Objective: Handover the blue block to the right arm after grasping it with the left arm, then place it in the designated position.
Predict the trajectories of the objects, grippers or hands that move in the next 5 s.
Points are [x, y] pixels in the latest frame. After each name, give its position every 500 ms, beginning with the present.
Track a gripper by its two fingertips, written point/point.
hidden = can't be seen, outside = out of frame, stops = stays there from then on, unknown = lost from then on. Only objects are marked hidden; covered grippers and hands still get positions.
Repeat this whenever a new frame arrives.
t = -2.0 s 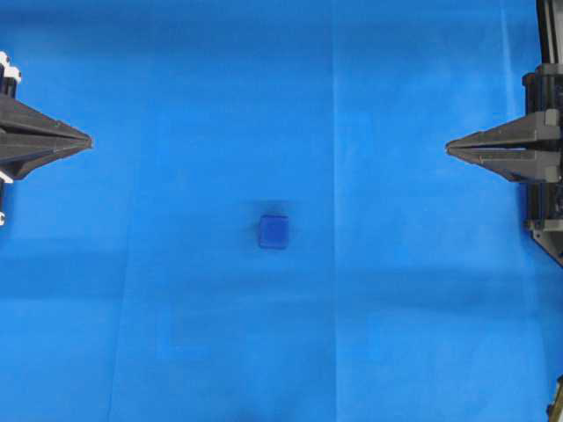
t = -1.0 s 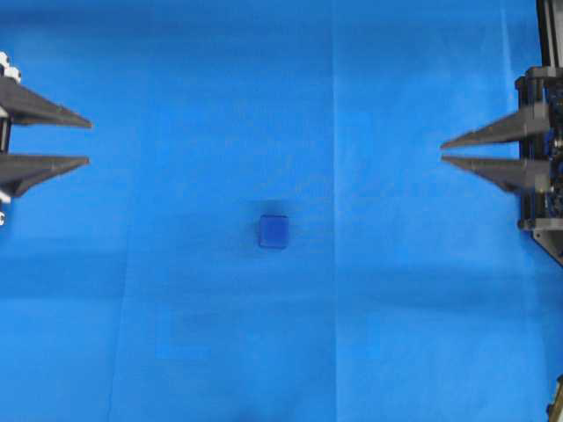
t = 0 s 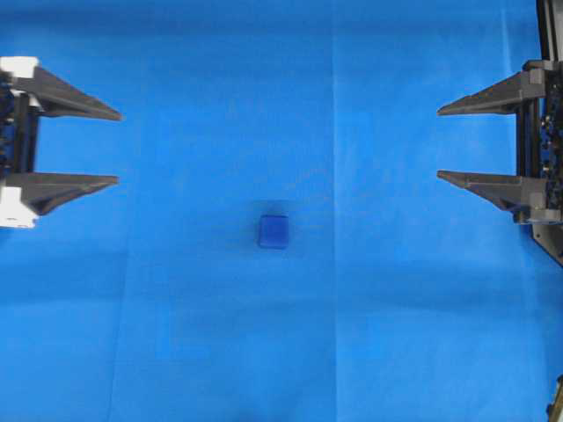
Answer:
left gripper: [121, 117]/[119, 180] [217, 121]/[216, 183] [290, 126]/[292, 187] [301, 137]/[302, 194] [298, 157]/[298, 211] [295, 159]/[295, 213] [292, 161]/[292, 215] [290, 162]/[290, 217] [290, 175]/[290, 227] [286, 192]/[287, 239] [280, 203]/[280, 246]
right gripper: [437, 112]/[437, 174] [436, 111]/[436, 173] [435, 110]/[435, 172] [435, 111]/[434, 172] [434, 113]/[433, 173] [433, 113]/[433, 174] [433, 113]/[432, 174] [431, 113]/[431, 174] [430, 114]/[430, 175] [426, 116]/[426, 176] [422, 118]/[422, 178]

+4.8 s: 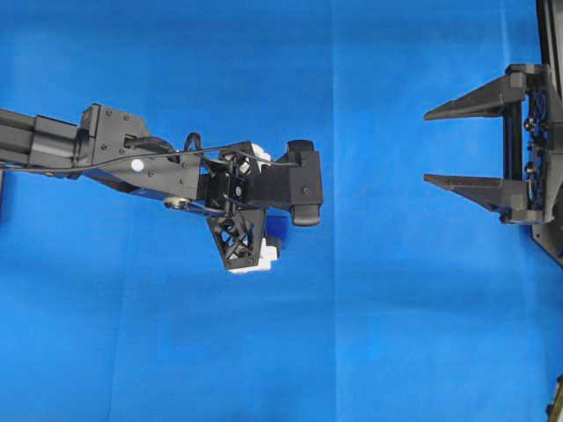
blue block: [274, 231] [274, 231] [274, 231] [274, 231] [271, 230] [265, 218] [261, 201] [261, 193] stops
left gripper: [280, 200]/[280, 244] [280, 206]/[280, 248] [277, 213]/[278, 248] [274, 216]/[275, 246] [272, 215]/[272, 245] [269, 202]/[270, 236] [270, 184]/[270, 223] [272, 176]/[272, 216] stops

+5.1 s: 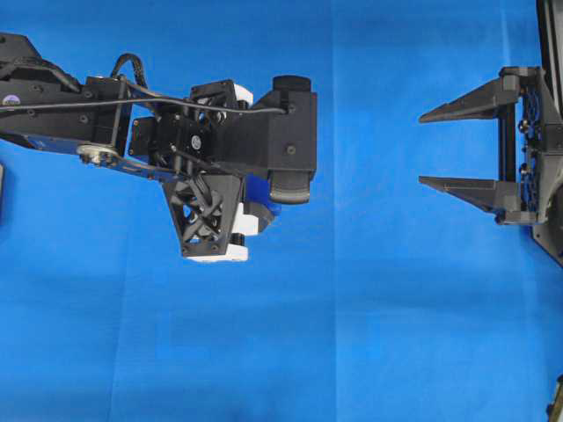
blue block: [261, 193] [258, 193] [242, 183] [242, 182] [242, 182] [242, 181] [242, 179] stops
left gripper: [273, 175]/[273, 215] [272, 174]/[271, 216] [266, 166]/[262, 211] [267, 164]/[262, 212] [267, 164]/[262, 212] [267, 163]/[262, 211] [267, 161]/[262, 209] stops
right gripper: [419, 120]/[419, 179] [419, 120]/[419, 179] [419, 120]/[419, 179] [419, 120]/[419, 179] [419, 118]/[419, 179] [419, 117]/[418, 178] [421, 133]/[418, 182] [423, 150]/[419, 186] [424, 164]/[419, 189] stops

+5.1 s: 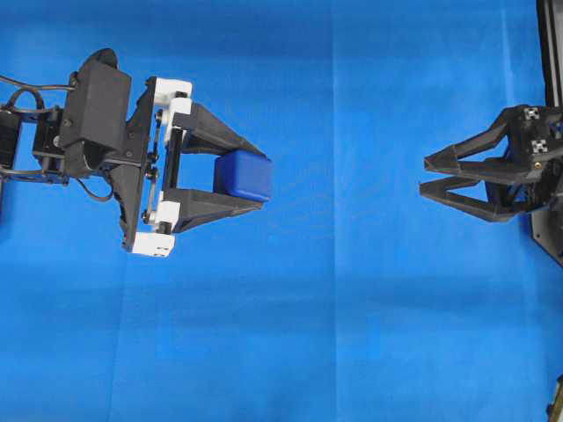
blue block: [243, 175] [243, 175] [243, 175] [243, 176] [243, 178] [242, 178] [242, 178] [240, 176] [287, 167] [349, 151] [365, 151]
left gripper: [267, 156]/[263, 206] [267, 156]/[263, 206] [267, 156]/[263, 206] [267, 156]/[263, 206] [266, 157]/[262, 206] [266, 157]/[262, 207] [266, 156]/[263, 209] [268, 152]/[264, 217] [260, 153]/[255, 218] [244, 153]/[238, 217] [239, 152]/[234, 216]
right gripper: [424, 164]/[420, 189] [370, 162]/[373, 188] [316, 160]/[326, 187] [244, 162]/[261, 189] [222, 163]/[243, 189] [218, 164]/[241, 189] [217, 163]/[240, 187] [217, 159]/[240, 185] [264, 149]/[286, 179] [330, 129]/[348, 167] [348, 125]/[361, 174]

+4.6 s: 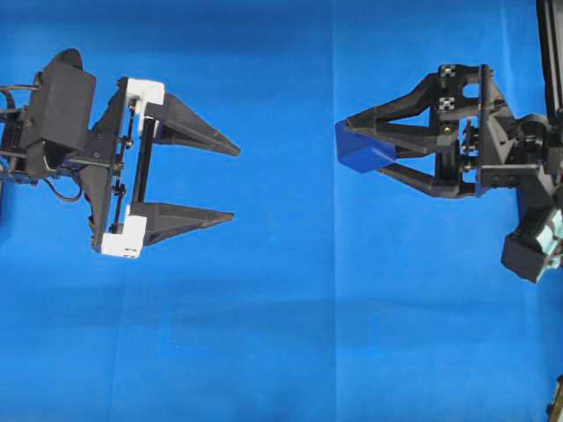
blue block: [364, 147] [366, 152] [367, 155] [369, 150] [369, 150] [369, 150] [379, 153] [388, 156] [390, 163] [355, 186] [319, 206]
right gripper: [346, 124]/[362, 164] [348, 125]/[360, 177] [351, 125]/[359, 186] [356, 122]/[357, 181] [356, 121]/[358, 180] [356, 121]/[358, 180] [366, 125]/[367, 182] [377, 129]/[376, 184] [379, 137]/[378, 190] [345, 162]/[346, 212] [311, 183]/[312, 229]

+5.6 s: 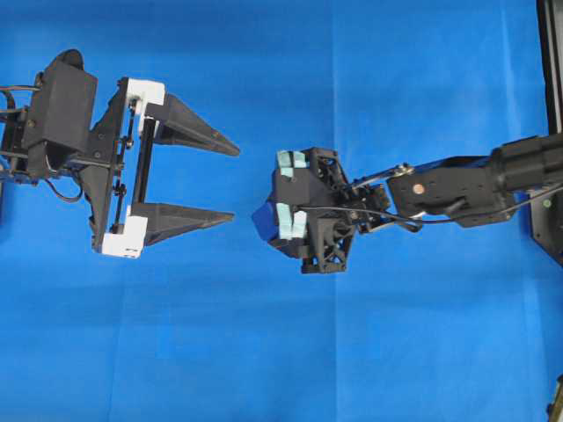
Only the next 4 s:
right gripper: [267, 201]/[267, 242] [263, 205]/[264, 245] [260, 209]/[261, 248] [262, 203]/[262, 246] [277, 181]/[277, 234] [316, 143]/[313, 201] [345, 126]/[339, 186] [359, 117]/[353, 180] [344, 121]/[342, 187]

